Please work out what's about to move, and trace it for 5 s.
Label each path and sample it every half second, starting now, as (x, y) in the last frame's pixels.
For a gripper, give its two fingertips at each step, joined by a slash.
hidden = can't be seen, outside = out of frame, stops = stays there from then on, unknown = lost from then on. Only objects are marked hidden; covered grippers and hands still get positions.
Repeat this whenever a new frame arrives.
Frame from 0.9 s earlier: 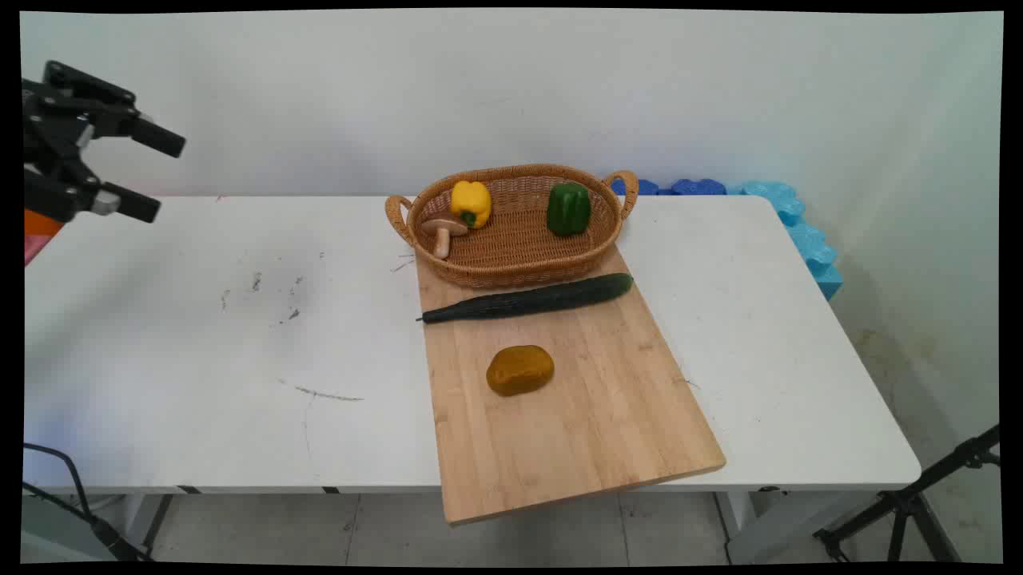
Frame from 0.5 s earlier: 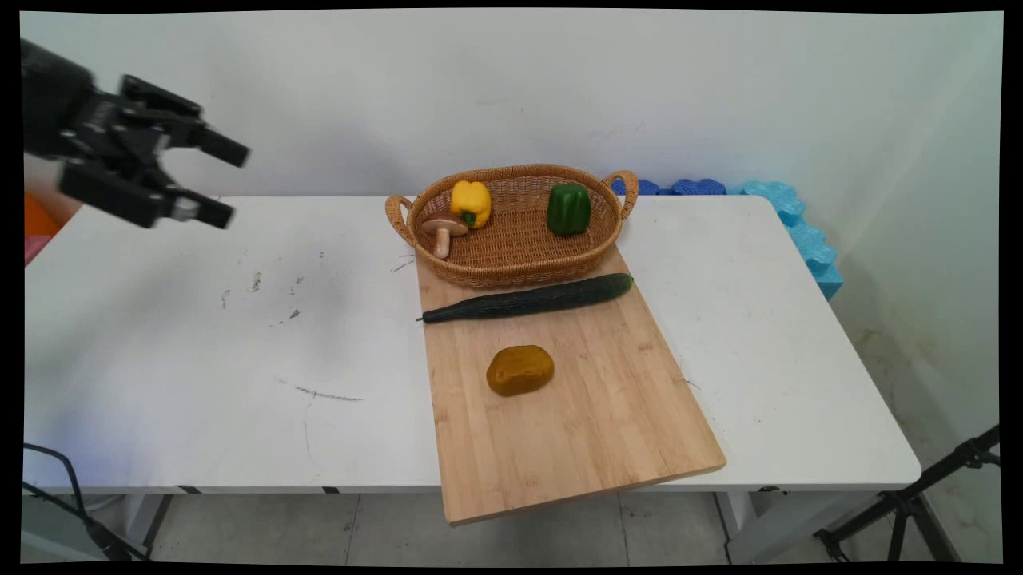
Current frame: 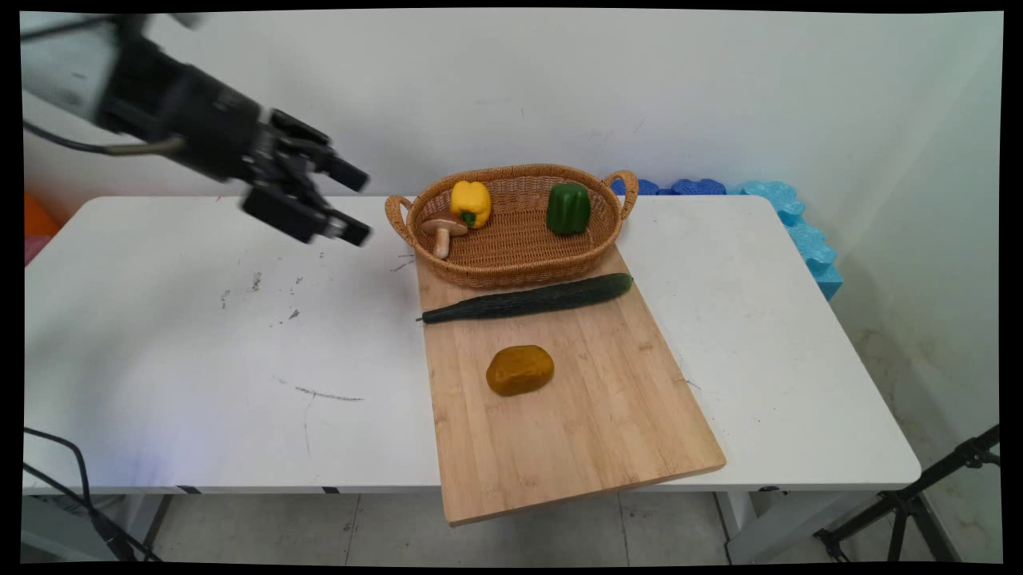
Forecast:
brown potato: (519, 369) (519, 369) (519, 369) (519, 369) (519, 369) (521, 369) (527, 367) (530, 344) (532, 286) (535, 229) (523, 180)
black robot gripper: (364, 182)/(366, 236) (425, 253)/(420, 286) (486, 325)/(474, 335) (513, 355)/(503, 362) (518, 359)/(515, 374) (522, 358)/(525, 378) (529, 357)/(532, 374) (535, 334)/(535, 351) (536, 274)/(536, 291) (538, 213)/(538, 231) (529, 167)/(529, 179)

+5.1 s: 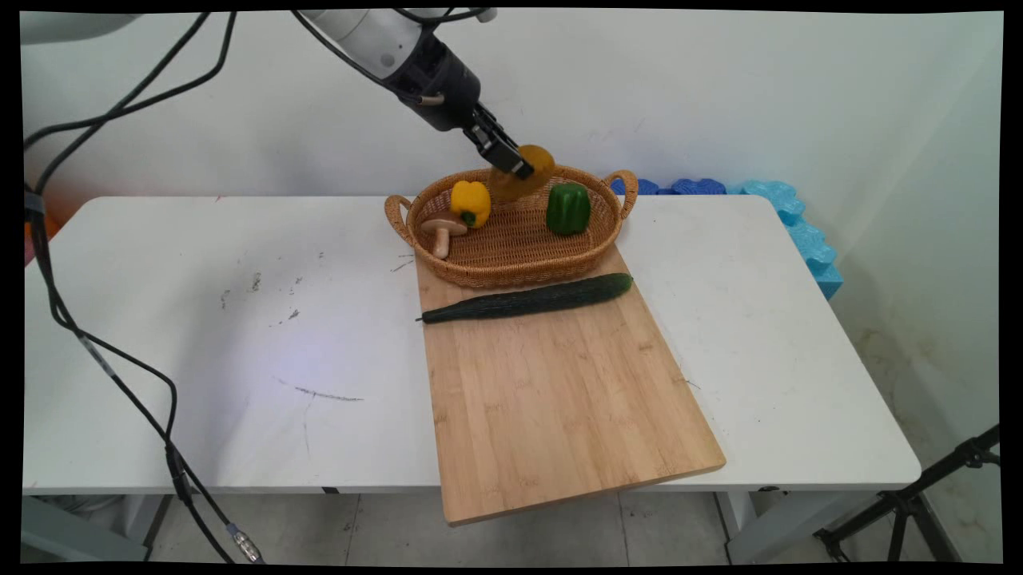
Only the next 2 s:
brown potato: (521, 174) (514, 176) (516, 189) (522, 204) (527, 214)
black robot gripper: (527, 161)/(527, 172) (520, 164)/(522, 176) (524, 181)/(524, 192) (532, 197)/(530, 207) (535, 206)/(532, 216)

